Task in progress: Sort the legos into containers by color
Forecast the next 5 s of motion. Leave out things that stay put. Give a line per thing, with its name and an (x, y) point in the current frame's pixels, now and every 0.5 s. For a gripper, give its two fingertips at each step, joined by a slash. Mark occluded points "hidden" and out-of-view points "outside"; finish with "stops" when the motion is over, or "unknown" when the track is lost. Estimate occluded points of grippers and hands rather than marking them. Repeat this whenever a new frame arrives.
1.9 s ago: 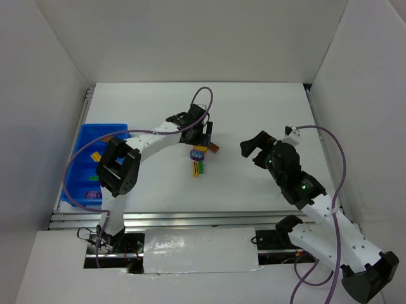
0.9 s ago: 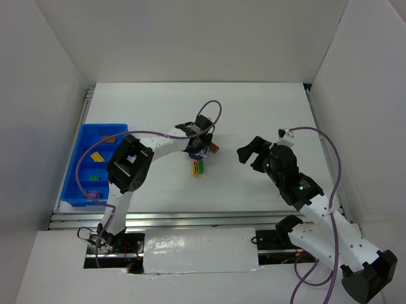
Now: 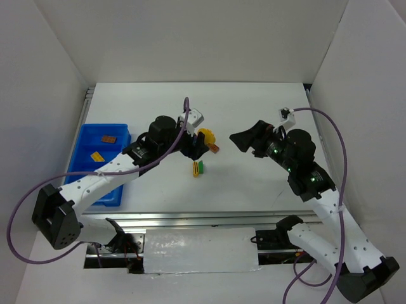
rounded yellow lego brick: (206, 137) (214, 152) (215, 154) (217, 153) (224, 150) (233, 149) (238, 149) (235, 153) stops
robot's left gripper: (198, 138)/(209, 148) (208, 150)/(215, 165) (207, 151)/(214, 166) (208, 151)/(215, 166) (208, 152)/(215, 168) (175, 137)/(190, 144) (80, 176)/(90, 160) (92, 189)/(99, 174) stops
robot's right gripper: (231, 136)/(246, 139) (210, 149)/(226, 151) (209, 155)/(215, 155) (210, 155)/(216, 155) (220, 148)/(226, 148) (235, 142)/(242, 142) (233, 150)/(240, 150) stops

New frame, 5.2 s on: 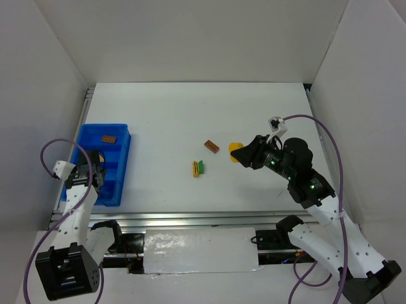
rounded yellow lego brick: (236, 153) (237, 153) (237, 153) (236, 153) (236, 153) (230, 157) (220, 162) (219, 165) (218, 167) stops
robot's left gripper: (91, 192)/(97, 176) (89, 193)/(95, 177) (89, 195)/(95, 179) (89, 194)/(96, 175) (87, 179)/(98, 159) (130, 140)/(142, 133) (199, 154)/(202, 162) (212, 155)/(214, 162) (217, 156)/(218, 160) stops
robot's right gripper: (232, 151)/(238, 151) (232, 151)/(238, 150) (233, 151)/(239, 150) (233, 151)/(239, 151) (232, 152)/(238, 151) (224, 160)/(228, 157) (217, 164)/(218, 159) (212, 169)/(212, 164) stops

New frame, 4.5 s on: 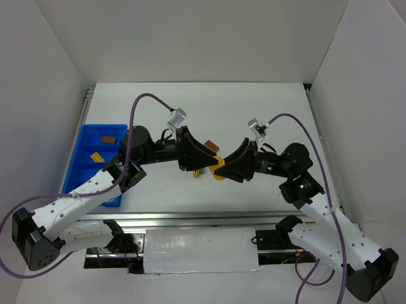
rounded yellow lego brick: (218, 168) (217, 168) (217, 168) (217, 167) (195, 154) (138, 139) (97, 154) (99, 157) (99, 157) (99, 160) (98, 168)
robot's left gripper: (217, 157)/(218, 162) (217, 158)/(219, 163) (218, 157)/(219, 167) (218, 159)/(219, 165) (196, 139)/(201, 142) (120, 128)/(129, 124) (85, 156)/(93, 150) (88, 153)/(96, 148) (89, 153)/(97, 148) (89, 154)/(96, 148) (85, 169)/(89, 161)
robot's right gripper: (214, 169)/(214, 164) (214, 170)/(215, 165) (214, 168)/(215, 163) (214, 168)/(214, 163) (214, 166)/(220, 155) (218, 160)/(232, 156) (230, 160)/(247, 161) stops

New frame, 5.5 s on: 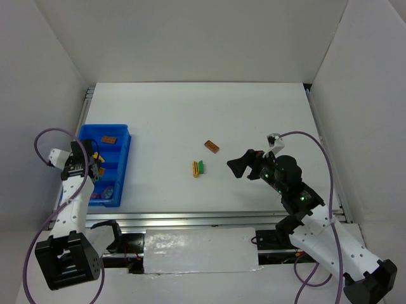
rounded yellow lego brick: (98, 172) (98, 173) (101, 174) (107, 174) stops
robot's left gripper: (89, 173)/(92, 165) (89, 176)/(92, 167) (89, 180)/(93, 169) (89, 179)/(94, 164) (85, 172)/(92, 154) (81, 169)/(91, 150) (79, 162)/(92, 143) (77, 158)/(94, 141) (83, 161)/(98, 144) (99, 171)/(108, 157) (103, 169)/(107, 163)

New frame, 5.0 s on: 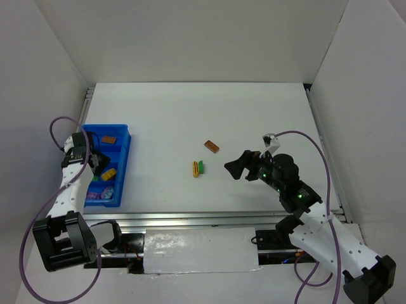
robot's left gripper: (102, 169)/(107, 163) (99, 157)/(104, 154) (102, 173)/(112, 165) (99, 175)/(110, 166) (102, 178)/(114, 169) (102, 180)/(115, 170) (103, 179)/(114, 170) (107, 173)/(110, 171) (105, 175)/(110, 171) (98, 182)/(109, 168) (105, 175)/(106, 159)

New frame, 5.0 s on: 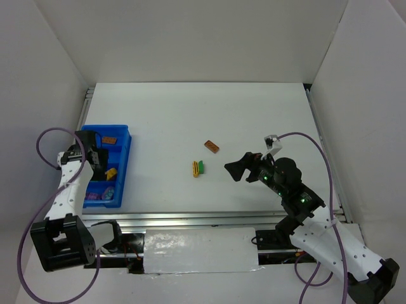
rounded yellow lego brick: (110, 174) (110, 175) (110, 174) (110, 174) (110, 174) (110, 172) (110, 169) (105, 161) (97, 150) (97, 143) (98, 142)
robot's left gripper: (105, 175)/(106, 159) (115, 172)/(113, 165) (110, 179)/(106, 166) (111, 180)/(107, 167) (110, 181)/(105, 165) (110, 179)/(107, 171) (107, 175)/(105, 167) (101, 169)/(99, 160) (88, 153)/(89, 144) (89, 145)/(92, 136) (90, 143)/(93, 134)

